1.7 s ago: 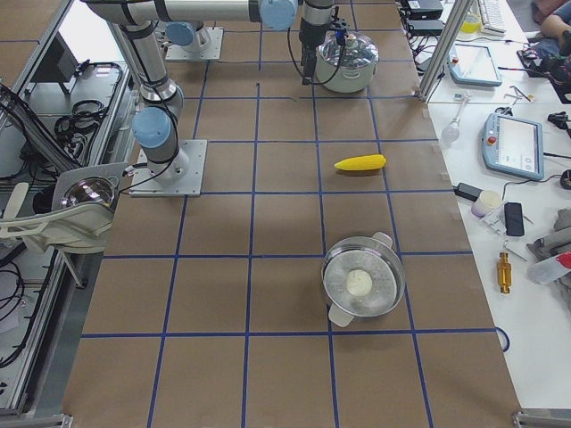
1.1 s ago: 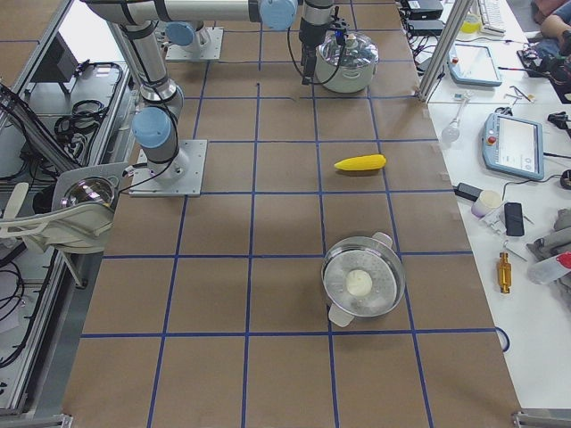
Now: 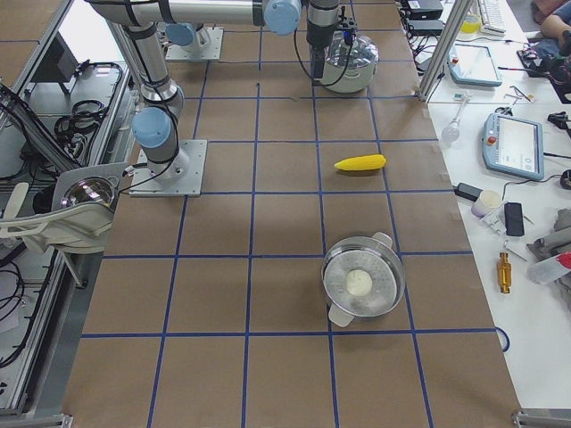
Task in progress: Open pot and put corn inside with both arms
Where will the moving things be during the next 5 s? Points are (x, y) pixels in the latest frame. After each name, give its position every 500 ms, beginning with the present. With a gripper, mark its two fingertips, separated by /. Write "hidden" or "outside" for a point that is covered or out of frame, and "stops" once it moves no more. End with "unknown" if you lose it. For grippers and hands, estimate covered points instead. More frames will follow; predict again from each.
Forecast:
glass pot lid: (349, 48) (349, 48) (349, 48) (349, 48) (349, 48) (349, 47) (349, 46) (349, 45) (348, 32) (340, 15) (324, 10)
robot's left gripper: outside outside outside (345, 6)/(349, 17) (349, 18)/(354, 29) (350, 30)/(355, 42) (351, 36)/(354, 47) (351, 38)/(353, 45) (351, 22)/(353, 29) outside/(345, 4) outside/(328, 5)
robot's right gripper: (315, 67)/(315, 85) (324, 69)/(324, 86) (331, 78)/(330, 97) (335, 82)/(334, 101) (339, 88)/(338, 107) (347, 94)/(347, 113) (354, 116)/(355, 134) (353, 146)/(357, 165) (358, 150)/(363, 169) (358, 155)/(364, 174) (365, 162)/(368, 171)

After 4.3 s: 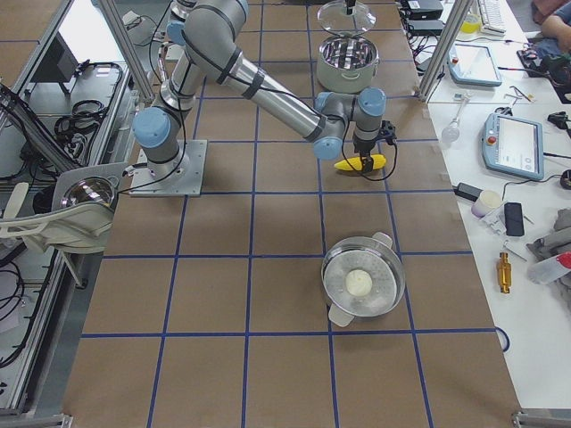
yellow corn cob: (360, 163) (364, 164) (374, 155) (381, 97) (374, 72) (365, 48) (358, 37) (354, 40) (351, 51) (348, 62) (348, 62)
glass pot lid: (346, 17) (330, 12) (317, 15) (308, 27) stops
robot's left gripper: (348, 6)/(350, 12) outside/(334, 2) (320, 6)/(321, 12) (314, 14)/(315, 19) (312, 16)/(313, 21) (311, 17)/(312, 22) (310, 17)/(311, 22) (310, 17)/(311, 23) (310, 12)/(312, 21) (312, 1)/(314, 11) outside
robot's right gripper: (358, 153)/(364, 172) (360, 159)/(365, 174) (374, 155)/(377, 164) (383, 97)/(385, 105) (378, 51)/(379, 56) (368, 38)/(369, 44) (361, 38)/(361, 44) (354, 40)/(355, 48) (352, 31)/(355, 46) (360, 25)/(362, 41) (367, 33)/(367, 51)

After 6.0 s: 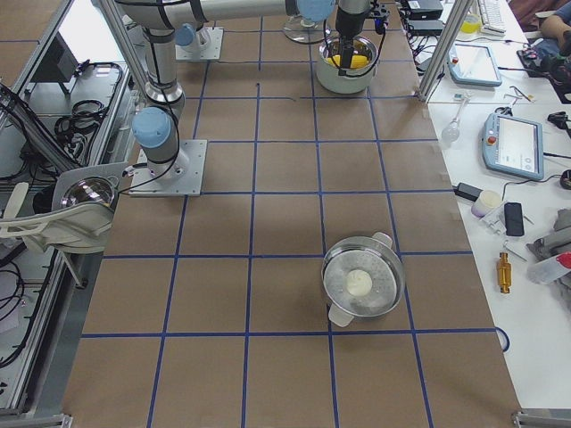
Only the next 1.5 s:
robot's right gripper: (342, 56)/(342, 75) (332, 60)/(332, 79) (317, 59)/(317, 78) (311, 59)/(311, 77)

